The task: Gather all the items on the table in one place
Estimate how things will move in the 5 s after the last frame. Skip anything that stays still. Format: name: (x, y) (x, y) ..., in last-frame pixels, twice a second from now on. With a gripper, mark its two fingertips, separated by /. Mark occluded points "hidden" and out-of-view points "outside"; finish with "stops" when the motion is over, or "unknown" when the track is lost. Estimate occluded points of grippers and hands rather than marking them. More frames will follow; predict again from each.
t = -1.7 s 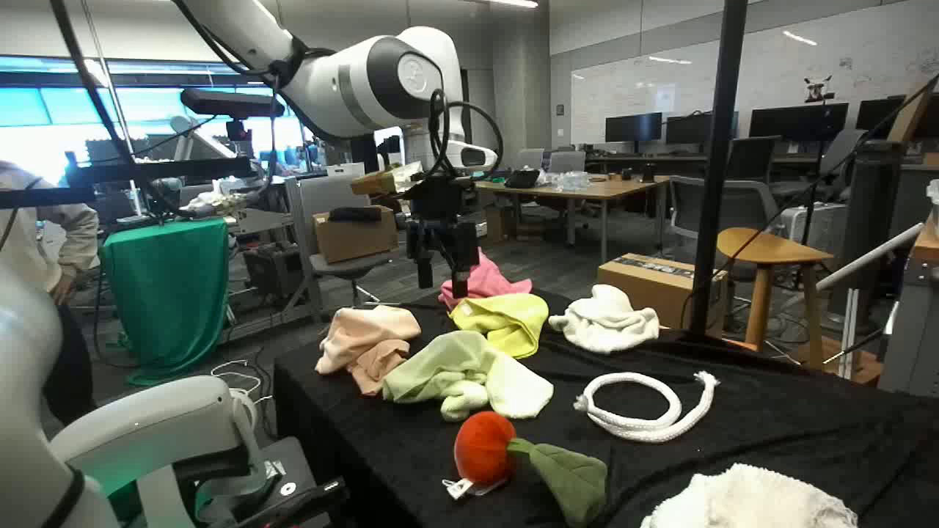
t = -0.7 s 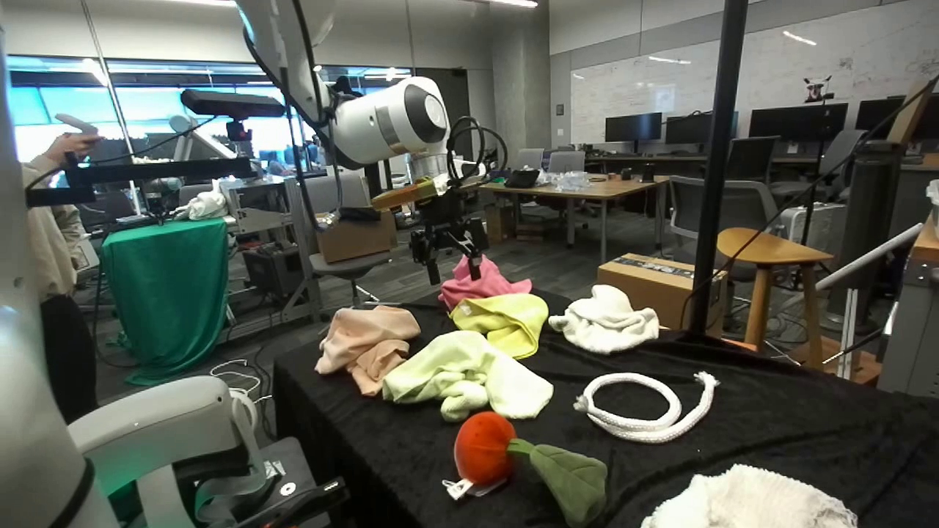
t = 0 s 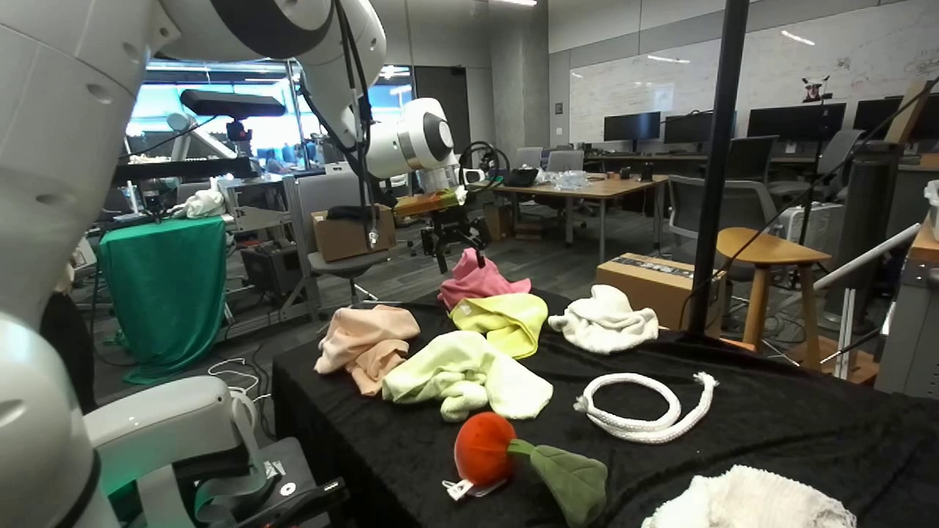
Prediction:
pink cloth: (481, 283) (481, 283) (482, 285) (482, 287) (483, 289) (483, 291) (484, 292) (487, 291) (499, 281) (535, 256) (585, 233)
gripper: (482, 266)/(447, 271) (485, 268)/(451, 272) (490, 278)/(457, 279) (507, 279)/(474, 279) (508, 274)/(476, 278) (495, 283)/(463, 287) (493, 287)/(469, 290) (482, 293)/(477, 293) (492, 275)/(490, 276) (529, 233)/(526, 233) (581, 183)/(577, 184)

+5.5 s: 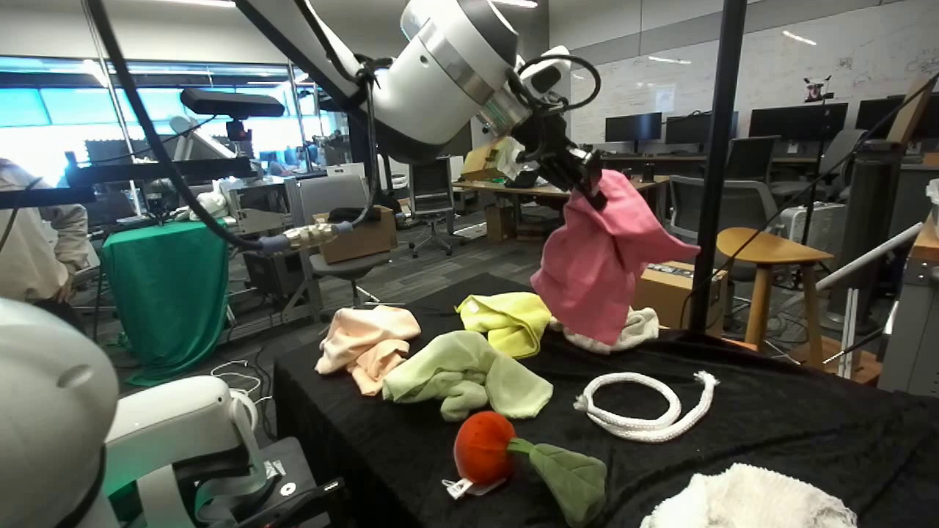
pink cloth: (606, 255) (629, 329) (643, 376) (645, 383) stops
gripper: (602, 204)/(599, 204) (637, 294)/(634, 293) (645, 339)/(631, 333) (666, 338)/(634, 320) (687, 326)/(657, 302) (691, 408)/(667, 366) (663, 505)/(642, 448) outside/(664, 513) outside/(691, 519) outside/(710, 518) outside

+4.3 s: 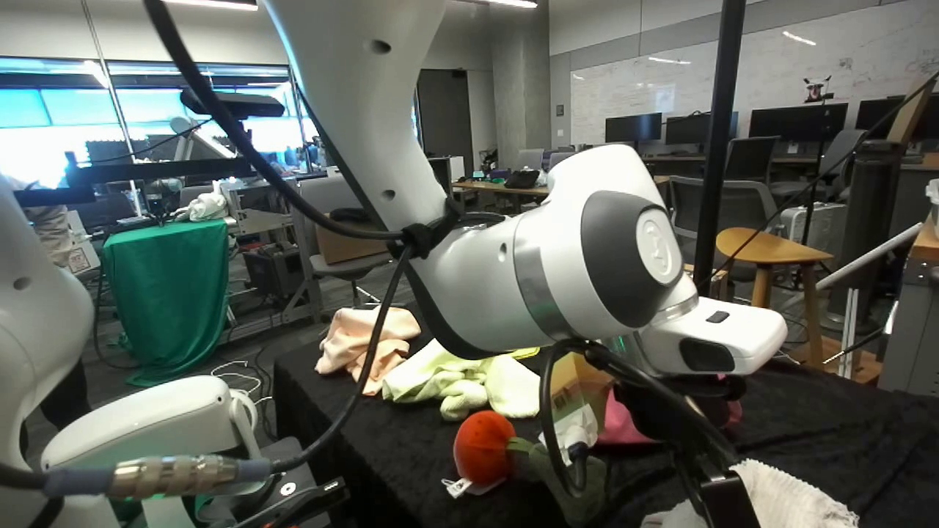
pink cloth: (644, 384) (644, 384) (644, 384) (644, 384) (636, 375) (621, 369) (614, 368) (610, 367) stops
white waffle-knit towel: (751, 510) (749, 509) (746, 507) (712, 484) (662, 421) (630, 373) (625, 367) (629, 377) (633, 387) stops
red plush radish with green leaves: (522, 462) (522, 462) (522, 462) (522, 462) (525, 454) (528, 444) stops
gripper: outside/(705, 513) outside outside (703, 481)/(696, 474) (637, 348)/(632, 344) (593, 285)/(589, 283) (620, 323)/(616, 321) (637, 382)/(632, 378) (618, 367)/(599, 356) (587, 302)/(557, 299) (558, 269)/(529, 274)

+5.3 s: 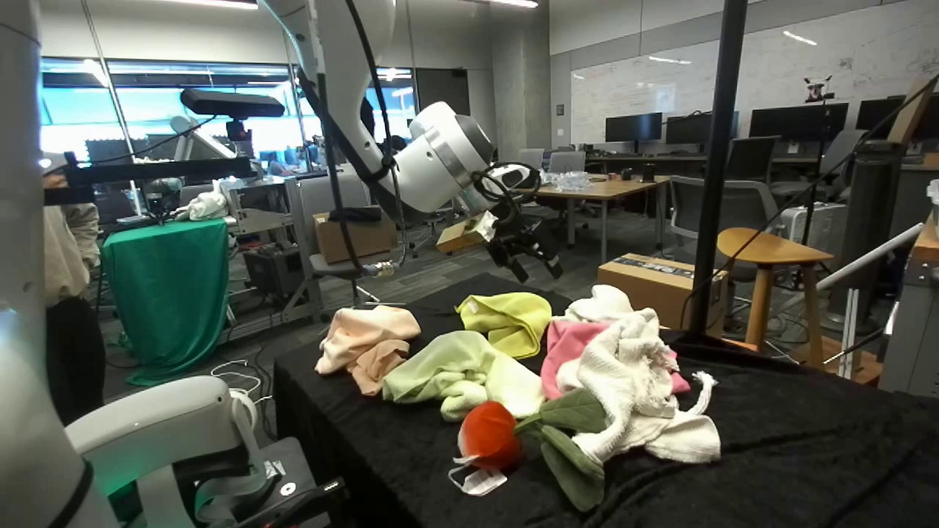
white terry cloth: (605, 321) (605, 321) (605, 321) (605, 321) (605, 321) (604, 321) (604, 322) (603, 323) (609, 305) (616, 283) (619, 265)
gripper: (558, 274)/(526, 279) (585, 280)/(547, 287) (610, 272)/(569, 278) (629, 287)/(586, 289) (645, 304)/(601, 302) (644, 319)/(600, 314) (629, 320)/(605, 317) (617, 315)/(611, 314) (622, 291)/(616, 290) (632, 248)/(626, 248) (623, 226)/(618, 226)

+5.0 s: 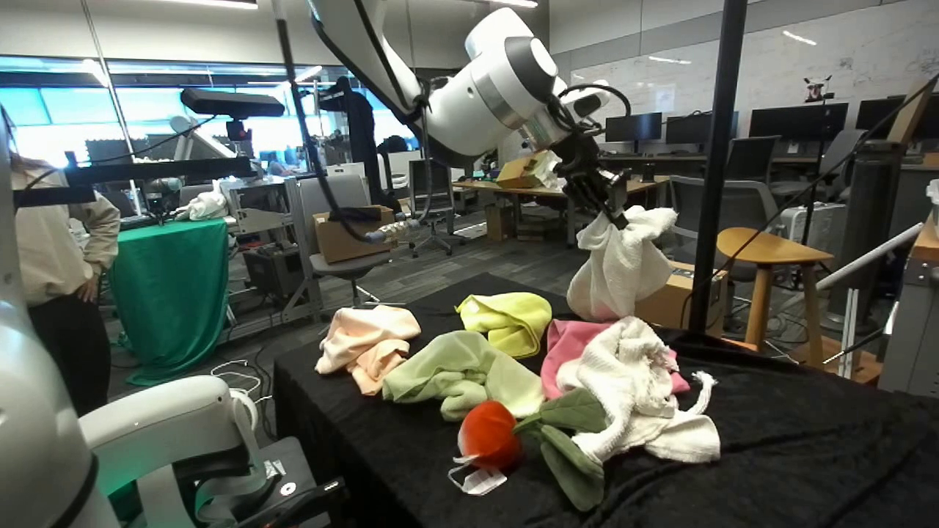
white terry cloth: (619, 265) (603, 247) (585, 276) (584, 300) (582, 325) (581, 347) stops
gripper: (623, 226)/(618, 226) (596, 199)/(592, 198) (579, 237)/(575, 236) (580, 331)/(577, 329) (604, 350)/(600, 347) (597, 333)/(578, 325) (595, 277)/(561, 274) (548, 287)/(512, 287) (523, 317)/(486, 319) (532, 314)/(494, 319) (547, 315)/(508, 322)

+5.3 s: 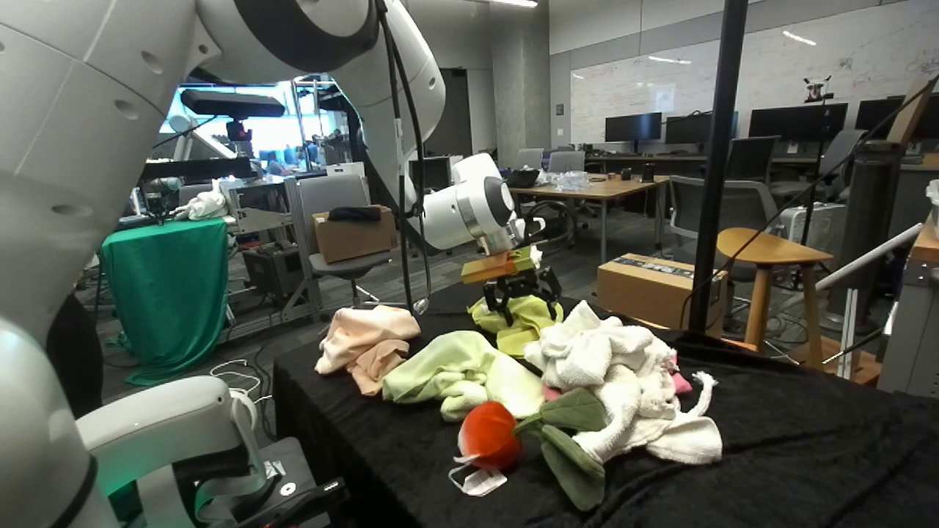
yellow cloth: (518, 323) (520, 323) (521, 324) (530, 314) (539, 300) (540, 316) (537, 342) (537, 377) (539, 402) (539, 399) (538, 389)
gripper: (553, 316)/(513, 324) (543, 320)/(522, 324) (533, 321)/(528, 322) (542, 306)/(537, 307) (552, 284)/(546, 285) (554, 292)/(549, 292) (552, 318)/(547, 318) (552, 369)/(548, 367) (557, 411)/(553, 409) (563, 399)/(546, 390) (560, 343)/(526, 334)

